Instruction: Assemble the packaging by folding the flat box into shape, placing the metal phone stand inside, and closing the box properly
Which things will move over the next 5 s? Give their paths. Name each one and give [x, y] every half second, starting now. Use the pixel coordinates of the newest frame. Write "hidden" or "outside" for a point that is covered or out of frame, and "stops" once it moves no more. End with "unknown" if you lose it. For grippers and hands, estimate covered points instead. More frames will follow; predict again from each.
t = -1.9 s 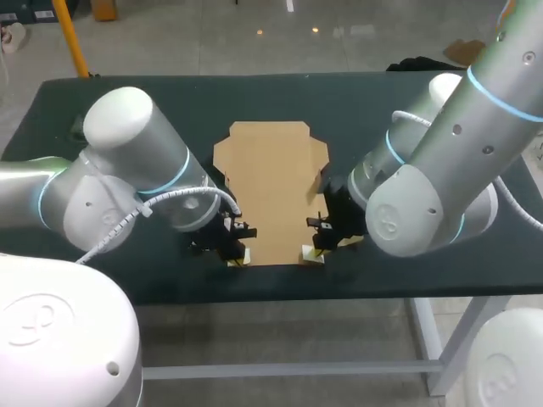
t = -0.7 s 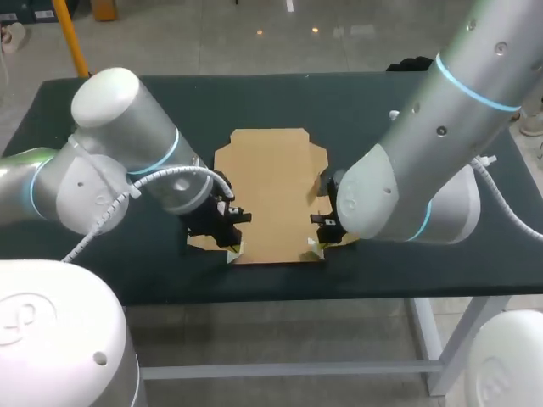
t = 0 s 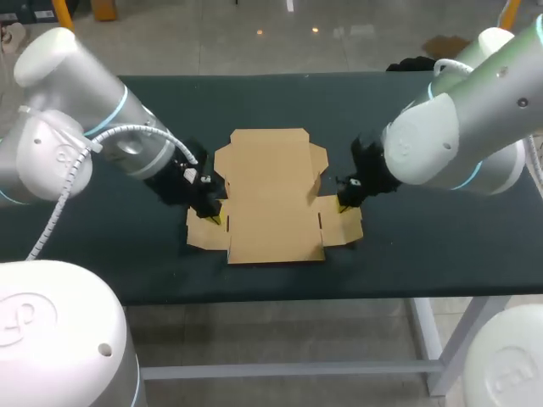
robot's left gripper: [216, 217] [201, 199] [190, 180] [184, 162] [186, 162] [192, 154] [192, 149] [190, 149] [185, 150] stops
robot's right gripper: [344, 207] [352, 186] [355, 170] [356, 158] [356, 157] [353, 157] [346, 155] [332, 154] [322, 156] [318, 155] [319, 148]

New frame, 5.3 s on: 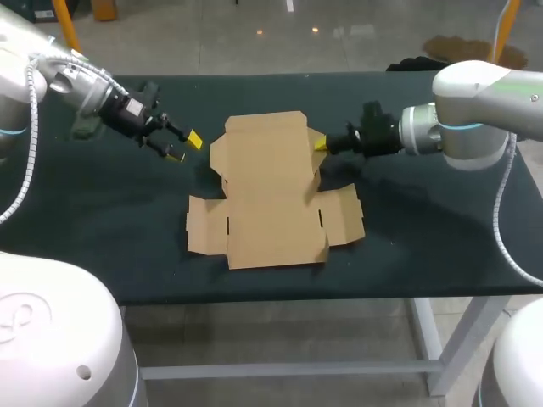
brown cardboard box: [272, 194] [274, 186] [275, 176] [274, 171] [273, 164] [270, 155] [267, 151] [265, 148] [265, 146] [264, 143] [264, 137]
robot's left gripper: [185, 149] [192, 146] [188, 134] [193, 126] [205, 123] [218, 117] [229, 112] [236, 110] [236, 109] [237, 109] [235, 104]
robot's right gripper: [321, 148] [321, 138] [328, 128] [329, 120] [326, 115] [324, 110] [321, 105] [319, 103] [319, 102] [321, 103] [334, 101]

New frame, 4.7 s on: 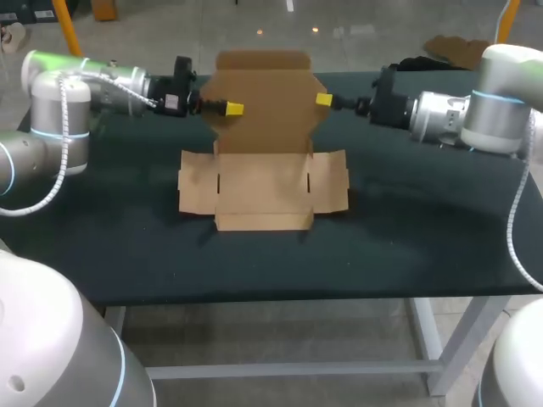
brown cardboard box: [264, 142] [265, 134] [269, 129] [273, 125] [275, 119] [279, 117] [281, 114] [284, 113] [280, 117] stops
robot's left gripper: [236, 107] [236, 99] [243, 91] [243, 91] [243, 84] [249, 82] [250, 79] [253, 79] [247, 84] stops
robot's right gripper: [324, 100] [342, 106] [357, 123] [361, 132] [356, 138] [364, 167] [362, 185] [357, 199] [348, 208] [339, 216] [333, 214]

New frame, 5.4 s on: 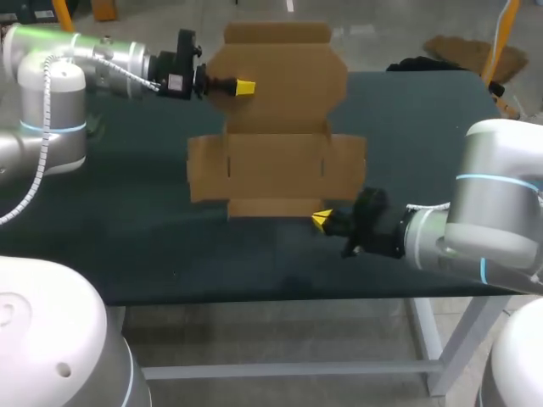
brown cardboard box: [277, 120] [277, 124] [277, 127] [277, 127] [277, 127] [277, 127] [277, 127] [277, 127] [277, 129] [277, 135] [277, 143]
robot's left gripper: [247, 86] [248, 92] [246, 97] [246, 96] [246, 96] [246, 96] [246, 96] [246, 96] [247, 99] [245, 111] [244, 128]
robot's right gripper: [321, 218] [313, 216] [301, 219] [295, 219] [286, 215] [279, 212] stops

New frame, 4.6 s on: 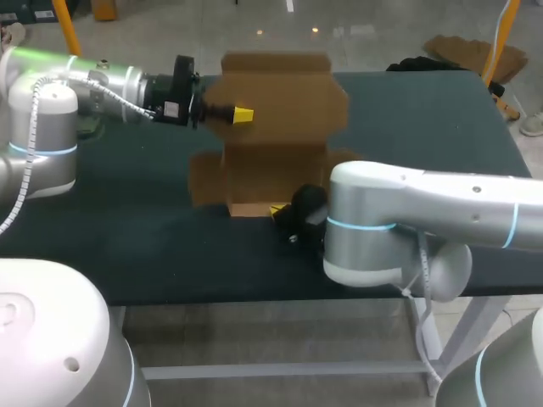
brown cardboard box: [277, 137] [277, 145] [277, 149] [277, 153] stops
robot's left gripper: [245, 115] [245, 130] [246, 141] stops
robot's right gripper: [278, 212] [278, 212] [277, 212] [277, 212] [277, 212] [277, 212] [277, 212] [277, 212] [286, 223] [312, 237] [338, 245]

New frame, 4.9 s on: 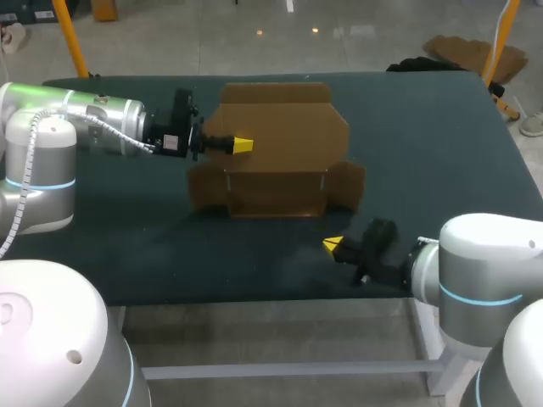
robot's right gripper: [333, 244] [357, 245] [378, 234] [389, 219] [380, 202] [365, 189] [358, 188] [356, 190] [352, 196] [344, 202] [335, 208]

